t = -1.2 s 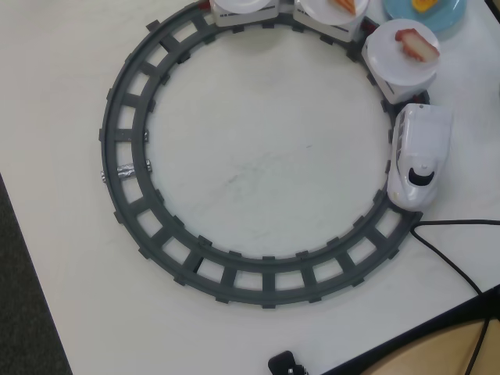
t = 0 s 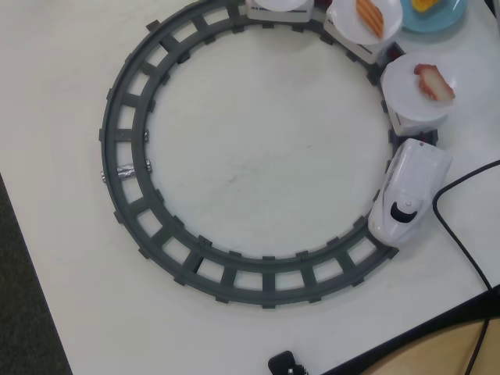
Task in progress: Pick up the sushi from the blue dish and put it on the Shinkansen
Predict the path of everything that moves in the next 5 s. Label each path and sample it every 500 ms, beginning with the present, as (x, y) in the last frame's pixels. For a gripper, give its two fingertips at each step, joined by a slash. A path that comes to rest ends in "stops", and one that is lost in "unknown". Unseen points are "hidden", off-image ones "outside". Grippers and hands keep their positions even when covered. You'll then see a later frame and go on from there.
yellow egg sushi: (427, 0) (427, 0) (427, 0) (427, 0) (445, 4) (465, 6) (475, 19) (446, 43) (414, 48) (416, 63) (420, 73)
white Shinkansen toy locomotive: (409, 192) (399, 206) (390, 220) (380, 232) (369, 243) (354, 253) (339, 262) (323, 269) (306, 274) (287, 277) (269, 278)
red and white octopus sushi: (434, 83) (438, 100) (441, 117) (441, 134) (438, 152) (434, 170) (428, 188) (420, 204) (410, 219) (398, 233) (385, 246)
orange striped salmon sushi: (370, 16) (382, 26) (393, 37) (402, 50) (410, 63) (416, 77) (420, 92) (423, 108) (425, 124) (424, 140) (421, 154)
train car with white plate: (418, 93) (423, 109) (427, 123) (426, 138) (423, 154) (420, 170) (415, 185) (407, 200) (398, 214) (387, 228) (375, 239)
train car with white plate: (364, 21) (377, 32) (388, 42) (398, 53) (407, 67) (413, 81) (419, 96) (424, 111) (426, 126) (426, 141) (424, 155)
train car with white plate: (280, 0) (297, 0) (312, 0) (325, 1) (340, 8) (353, 15) (367, 23) (380, 33) (390, 45) (399, 57) (407, 70)
black cable: (448, 230) (442, 223) (437, 212) (433, 205) (443, 211) (452, 227) (456, 247) (452, 256) (435, 259) (435, 263) (443, 265)
white robot gripper: outside (423, 0)/(445, 8) (419, 0)/(439, 11) (421, 0)/(437, 9) (439, 2)/(454, 9) (457, 3)/(473, 10) (468, 13)/(484, 23) (439, 37)/(456, 48) (407, 41)/(423, 54) (409, 55)/(426, 70) outside

